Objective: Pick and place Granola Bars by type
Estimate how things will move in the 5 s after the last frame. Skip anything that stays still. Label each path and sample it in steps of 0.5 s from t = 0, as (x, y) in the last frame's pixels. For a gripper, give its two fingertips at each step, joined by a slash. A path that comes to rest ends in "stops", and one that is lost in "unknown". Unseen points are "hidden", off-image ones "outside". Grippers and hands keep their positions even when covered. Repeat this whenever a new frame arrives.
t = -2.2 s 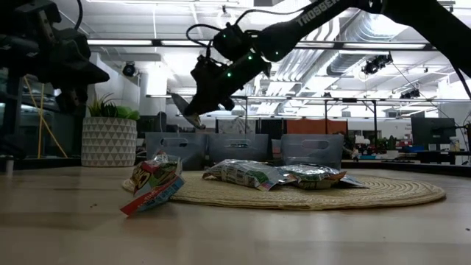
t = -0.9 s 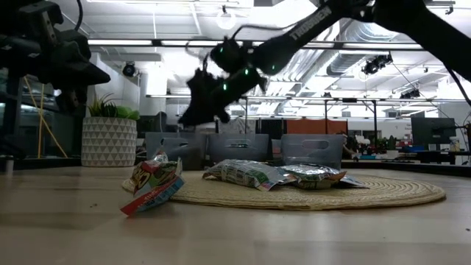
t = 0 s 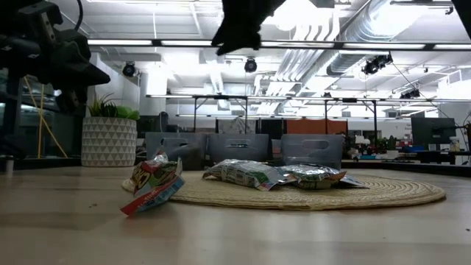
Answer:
blue granola bar: (333, 177) (333, 177) (333, 177) (333, 177) (333, 177) (333, 177) (333, 177) (340, 178) (335, 161) (320, 133) (295, 96)
robot's right gripper: (211, 45)/(215, 52) (273, 74)/(287, 79) (297, 84)/(317, 87) (308, 146)/(334, 149) (308, 154)/(334, 158) (309, 164)/(335, 168) (304, 168)/(329, 172) (310, 180)/(335, 182) (327, 183)/(342, 183) (316, 164)/(325, 165) (285, 90)/(293, 95)

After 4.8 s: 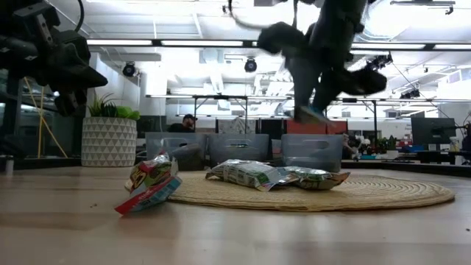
blue granola bar: (311, 116) (271, 68) (270, 76) (277, 84) (295, 107) (296, 137) (307, 146) (311, 151) stops
robot's left gripper: (106, 83)/(106, 82) (106, 83)/(106, 82) (106, 83)/(106, 82) (106, 83)/(106, 82) (106, 83)/(106, 82) (107, 83)/(106, 82) (107, 83)/(106, 82) (106, 83)/(106, 82) (106, 83)/(105, 82) (102, 91)/(101, 90) (98, 85)/(98, 84)
robot's right gripper: (299, 122)/(308, 125) (266, 61)/(271, 66) (264, 70)/(269, 72) (272, 84)/(275, 84) (290, 104)/(293, 104) (290, 140)/(293, 140) (306, 153)/(309, 152) (298, 145)/(305, 147) (271, 72)/(280, 81) outside/(255, 8) (260, 38)/(280, 46)

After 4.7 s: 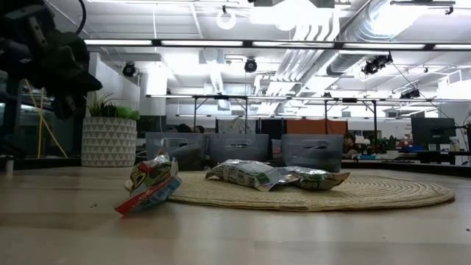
green granola bar with orange end: (313, 178) (313, 178) (313, 178) (313, 178) (313, 178) (313, 179) (312, 173) (309, 164) (295, 141) (234, 65) (197, 28)
robot's left gripper: (101, 87)/(100, 86) (98, 85)/(97, 83) (89, 77)/(89, 75) stops
robot's right gripper: outside/(248, 1) (259, 70)/(284, 75) (275, 126)/(307, 125) (294, 154)/(329, 150) (287, 154)/(320, 150) (292, 165)/(325, 160) (298, 184)/(328, 180) (309, 183)/(323, 181) (294, 150)/(305, 150) (225, 64)/(233, 69) (189, 30)/(195, 34)

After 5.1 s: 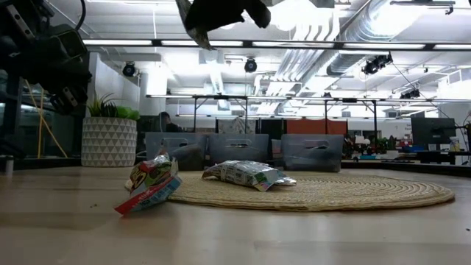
green granola bar with orange end: (193, 24) (186, 25) (200, 46) (188, 89) (178, 126) (180, 144) (181, 152) stops
robot's left gripper: (89, 76)/(88, 75) (93, 79)/(92, 78) (110, 72)/(109, 71) (117, 61)/(116, 60) (115, 60)/(114, 59) (113, 59)/(113, 58) (112, 59)/(111, 58) (112, 60)/(111, 58) (112, 60)/(111, 58) (110, 64)/(109, 62) (109, 63)/(108, 61)
robot's right gripper: (188, 29)/(194, 32) (179, 30)/(183, 33) (195, 52)/(198, 54) (176, 85)/(178, 86) (183, 133)/(185, 133) (184, 134)/(188, 135) (185, 85)/(191, 88) (215, 38)/(224, 52) (226, 85)/(246, 98) (219, 143)/(243, 154) (222, 148)/(244, 158)

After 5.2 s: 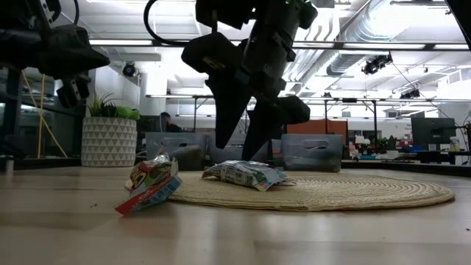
green granola bar with white label: (243, 174) (243, 174) (243, 176) (241, 177) (238, 176) (216, 152) (140, 38) hidden hidden hidden (185, 18)
teal and orange granola bar: (259, 174) (259, 174) (265, 173) (265, 174) (258, 174) (249, 174) stops
teal and red granola bar: (151, 195) (151, 195) (151, 195) (130, 199) (112, 202) (87, 204) stops
green and red granola bar: (151, 172) (151, 172) (151, 172) (134, 174) (119, 175) (100, 177) stops
round woven placemat: (290, 190) (290, 190) (290, 190) (287, 192) (281, 194) (272, 195) stops
robot's right gripper: (222, 148)/(244, 158) (222, 148)/(244, 158) (222, 160)/(245, 168) (230, 179)/(253, 185) (228, 180)/(242, 184) (213, 174)/(219, 177) (126, 41)/(129, 51) outside outside outside (184, 8)/(185, 10)

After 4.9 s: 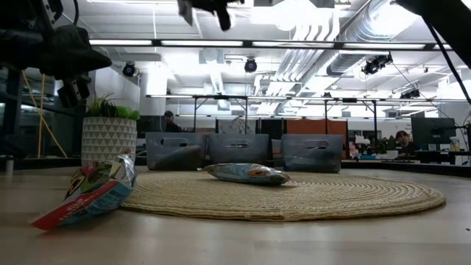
green granola bar with white label: (185, 10) (186, 50) (180, 98) (184, 125) (183, 133) (178, 144) stops
robot's right gripper: outside (182, 42)/(184, 44) (171, 99)/(173, 101) (182, 118)/(185, 120) (184, 118)/(186, 120) (175, 110)/(182, 117) (177, 38)/(181, 46) outside outside (229, 79)/(250, 100) (205, 100)/(223, 115)

